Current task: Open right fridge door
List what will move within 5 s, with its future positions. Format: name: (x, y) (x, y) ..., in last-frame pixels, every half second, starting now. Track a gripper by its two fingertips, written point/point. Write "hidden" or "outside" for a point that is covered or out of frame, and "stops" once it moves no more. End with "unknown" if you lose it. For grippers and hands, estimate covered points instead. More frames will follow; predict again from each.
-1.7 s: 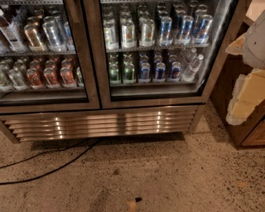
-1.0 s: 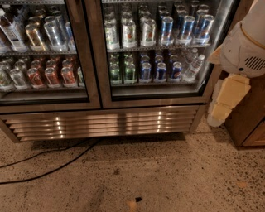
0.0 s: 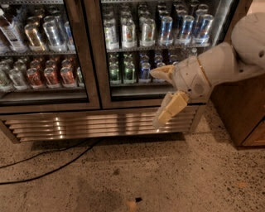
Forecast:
robot gripper: (151, 72)/(156, 125) (161, 70)/(163, 124) (171, 67)/(170, 124) (161, 54)/(160, 113) (159, 50)/(157, 109) (154, 52)/(159, 111) (152, 53)/(157, 111) (152, 54)/(153, 110) (152, 54)/(152, 110) (146, 41)/(148, 103) (144, 37)/(147, 101)

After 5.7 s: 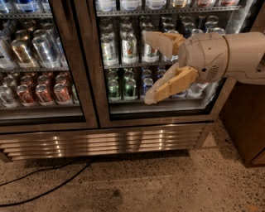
steel-framed glass fridge door: (166, 57) (175, 64) (184, 70) (191, 78) (208, 87) (208, 87) (208, 87) (208, 87) (208, 87) (205, 86) (203, 84)
robot gripper: (144, 36)/(147, 101) (144, 36)/(147, 101) (143, 37)/(146, 101) (144, 37)/(146, 101) (153, 35)/(149, 97) (153, 35)/(143, 90) (152, 35)/(135, 76) (152, 35)/(138, 63) (152, 35)/(139, 58) (142, 42)/(137, 58) (137, 50)/(136, 59)

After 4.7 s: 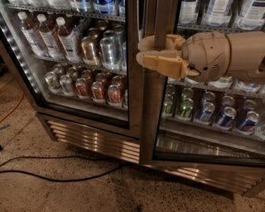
steel-framed glass fridge door: (204, 86) (202, 83) (201, 80) (183, 78) (136, 78) (122, 81) (108, 85) (104, 84) (100, 83) (102, 83) (145, 87)
robot gripper: (139, 45)/(137, 58) (137, 53)/(136, 60) (136, 61)/(135, 65) (134, 66)/(134, 69) (132, 67)/(132, 71) (132, 71)/(132, 76) (132, 75)/(131, 82) (123, 96)/(122, 102) (112, 121)/(111, 126) (110, 129)/(110, 133) (108, 147)/(108, 151)

